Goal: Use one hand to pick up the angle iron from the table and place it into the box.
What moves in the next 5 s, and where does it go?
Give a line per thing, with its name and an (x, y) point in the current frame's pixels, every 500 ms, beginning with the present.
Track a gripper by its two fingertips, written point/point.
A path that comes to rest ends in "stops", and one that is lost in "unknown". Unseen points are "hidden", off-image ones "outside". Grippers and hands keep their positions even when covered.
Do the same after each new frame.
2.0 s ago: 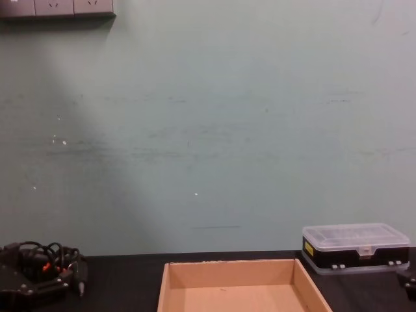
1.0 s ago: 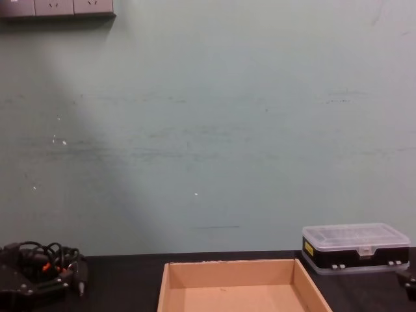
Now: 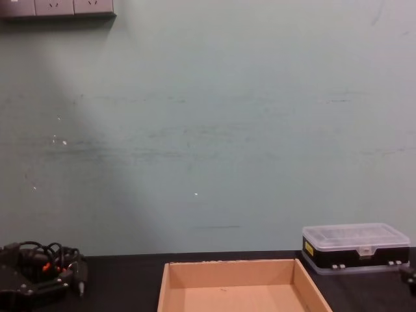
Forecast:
robot's right gripper: (404, 273)/outside (413, 241)/outside outside outside outside outside outside outside outside outside outside

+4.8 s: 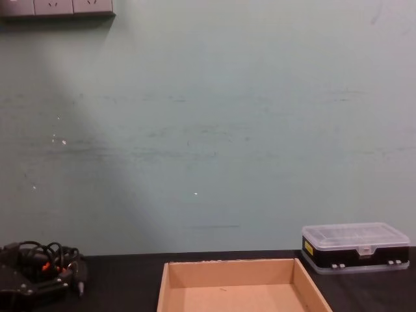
silver angle iron bracket: hidden hidden (287, 257) (268, 260) (266, 267) (267, 275) (268, 284) stops
robot's right gripper: outside (326, 304)/(322, 279) (279, 260)/(287, 242) (262, 268)/(272, 251) (261, 274)/(274, 255) (257, 277)/(281, 246) (269, 237)/(297, 211) (307, 231)/(328, 201) outside/(348, 278) outside outside

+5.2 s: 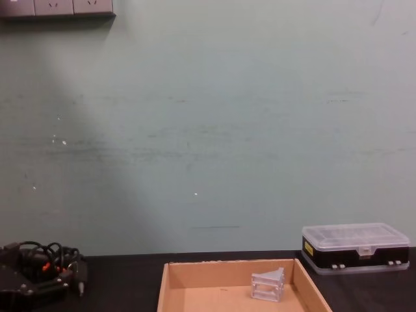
silver angle iron bracket: hidden hidden hidden hidden hidden hidden hidden (291, 292) (302, 302) (310, 311) (310, 311)
robot's right gripper: outside outside outside outside outside outside/(292, 307) (285, 276)/(295, 256) (291, 298)/(301, 278) outside/(306, 286) outside/(308, 274) (285, 260)/(310, 226)

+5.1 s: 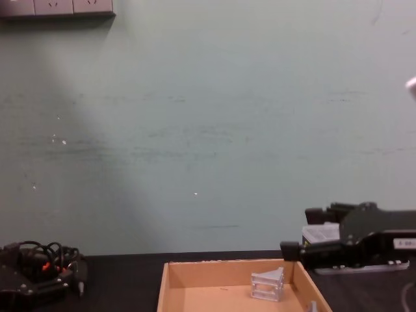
silver angle iron bracket: hidden hidden hidden hidden hidden hidden hidden hidden hidden (221, 262) (229, 252)
robot's right gripper: (285, 253)/(308, 218) (293, 272)/(304, 226) outside outside outside outside outside outside outside (210, 287)/(222, 265) (230, 243)/(244, 228)

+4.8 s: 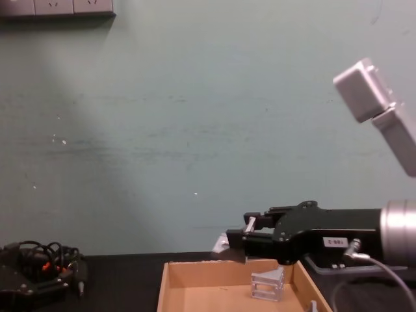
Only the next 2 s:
silver angle iron bracket: (235, 244) (222, 265) (222, 285) (228, 297) (233, 307)
robot's right gripper: (232, 239)/(246, 224) (218, 261)/(232, 246) (214, 281)/(229, 264) (209, 296)/(237, 264) (237, 251)/(273, 223)

